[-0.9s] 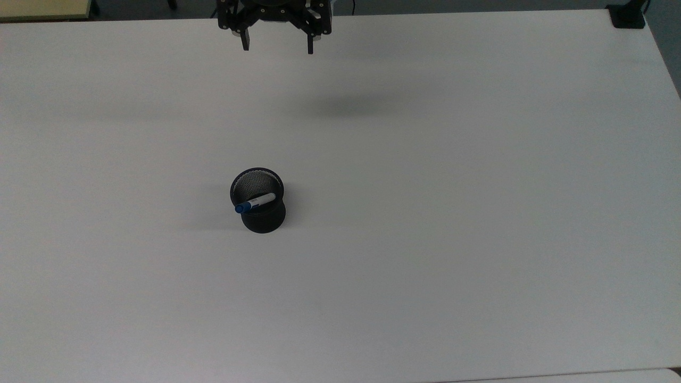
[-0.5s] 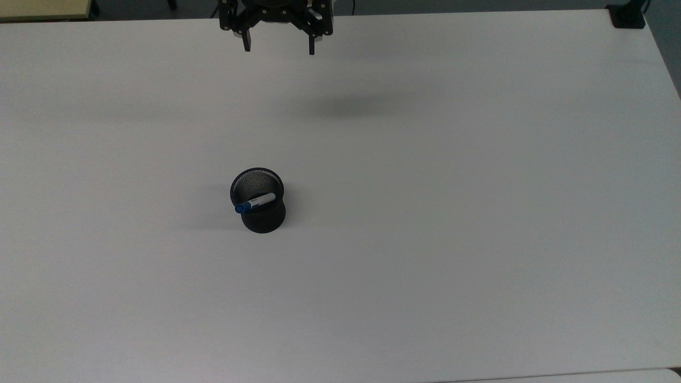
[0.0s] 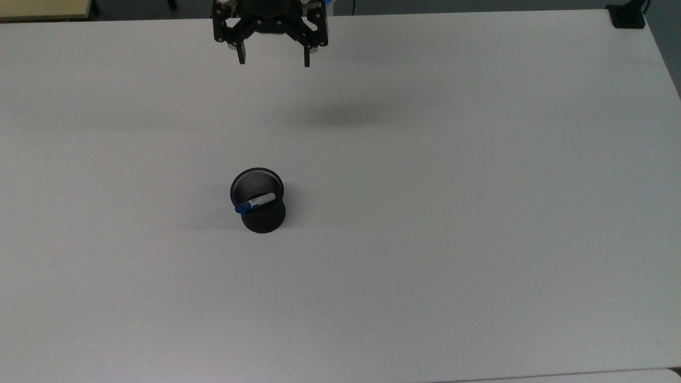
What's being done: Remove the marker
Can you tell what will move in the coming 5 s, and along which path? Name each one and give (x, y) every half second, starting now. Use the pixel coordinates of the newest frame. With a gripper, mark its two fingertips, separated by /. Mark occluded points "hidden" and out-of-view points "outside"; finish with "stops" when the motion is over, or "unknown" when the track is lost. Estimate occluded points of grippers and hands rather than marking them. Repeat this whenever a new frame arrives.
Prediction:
white marker with blue cap: (256, 202) (256, 202) (256, 202) (256, 202) (257, 202) (258, 202) (255, 195) (247, 159) (321, 132) (343, 158) (337, 184)
gripper: (246, 59)/(304, 62) (222, 103)/(279, 107) (196, 151)/(249, 160) (202, 186)/(243, 195) (214, 203)/(254, 211) (239, 213)/(257, 216) (240, 214)/(250, 216) (223, 186)/(235, 188) (313, 163)/(325, 163) (335, 181)/(345, 182) (326, 184)/(358, 184)

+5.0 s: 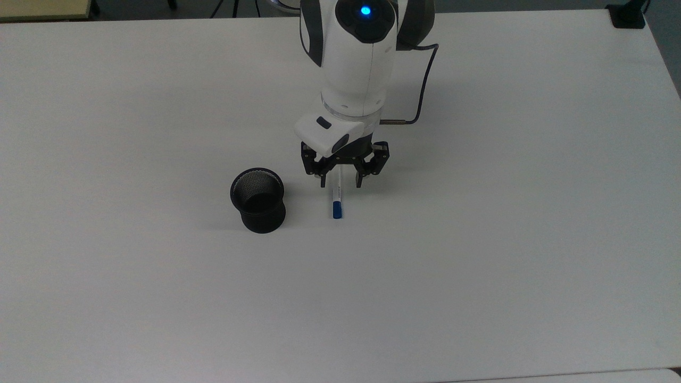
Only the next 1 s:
gripper: (326, 184)/(358, 184) (314, 149)/(367, 151) (283, 67)/(339, 72)

